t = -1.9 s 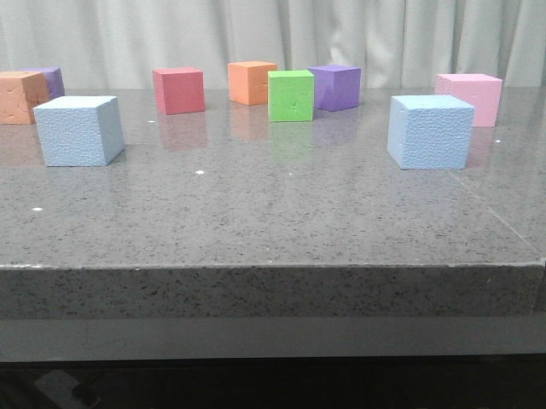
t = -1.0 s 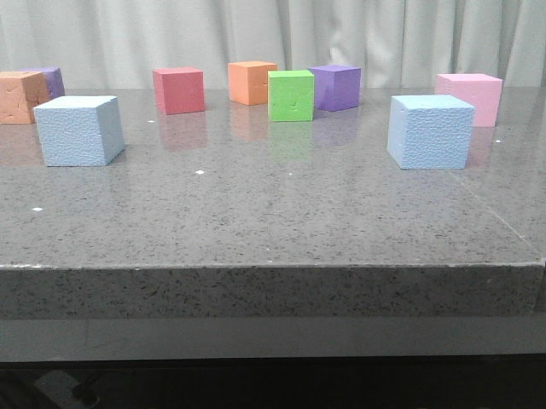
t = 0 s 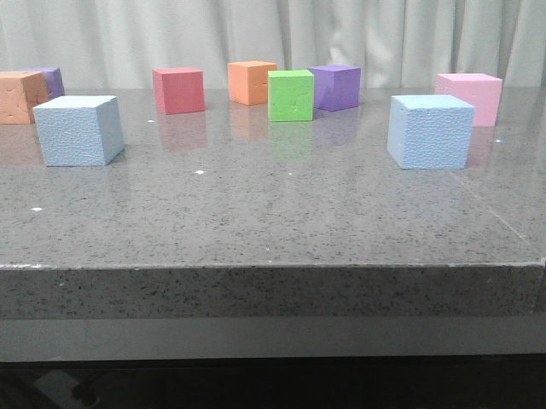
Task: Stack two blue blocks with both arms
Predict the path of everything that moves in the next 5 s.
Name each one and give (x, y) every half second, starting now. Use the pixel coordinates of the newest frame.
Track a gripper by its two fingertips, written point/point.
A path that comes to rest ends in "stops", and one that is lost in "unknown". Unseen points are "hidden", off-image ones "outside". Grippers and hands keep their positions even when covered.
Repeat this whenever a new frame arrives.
light blue foam block: (430, 132) (430, 132) (430, 132) (430, 132) (430, 132) (430, 132) (430, 132) (430, 132) (429, 128) (402, 98) (322, 93)
robot's right gripper: outside outside outside outside outside outside (425, 15)/(503, 6) (406, 44)/(477, 48) (391, 112)/(456, 113) (388, 84)/(439, 86) (285, 67)/(336, 72)

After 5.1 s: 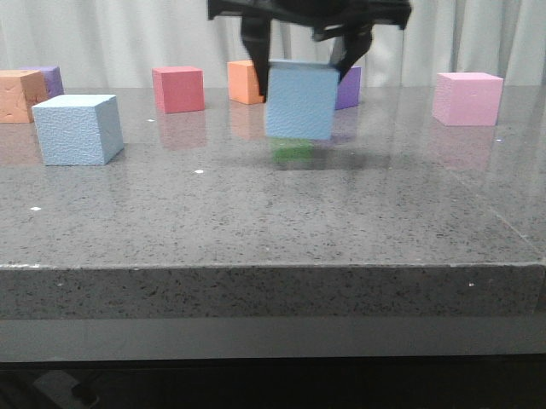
light blue foam block: (301, 100) (286, 125) (284, 132) (280, 134) stops
robot's left gripper: outside outside outside outside outside outside outside outside (0, 53)/(62, 58) (50, 94)/(106, 96) (59, 125)/(110, 127)
robot's right gripper: (270, 79)/(321, 84) (258, 107)/(307, 112) (257, 96)/(314, 102) outside outside outside outside stops

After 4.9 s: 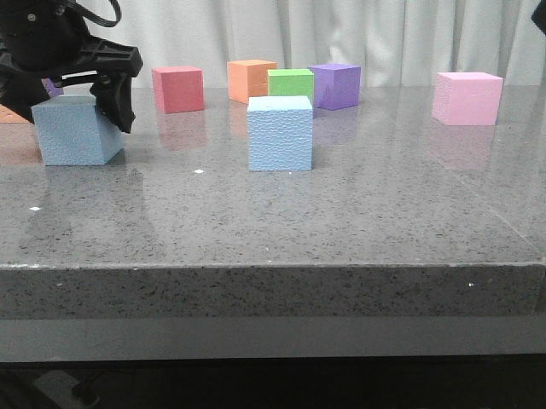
light blue foam block: (79, 130) (101, 109) (219, 34) (269, 45) (276, 56) (282, 68) stops
robot's left gripper: (58, 124)/(112, 126) (67, 116)/(107, 121) (227, 13)/(245, 23) (278, 35)/(285, 52) (287, 33)/(291, 53) (291, 63)/(295, 87) (287, 7)/(294, 32) outside outside outside outside

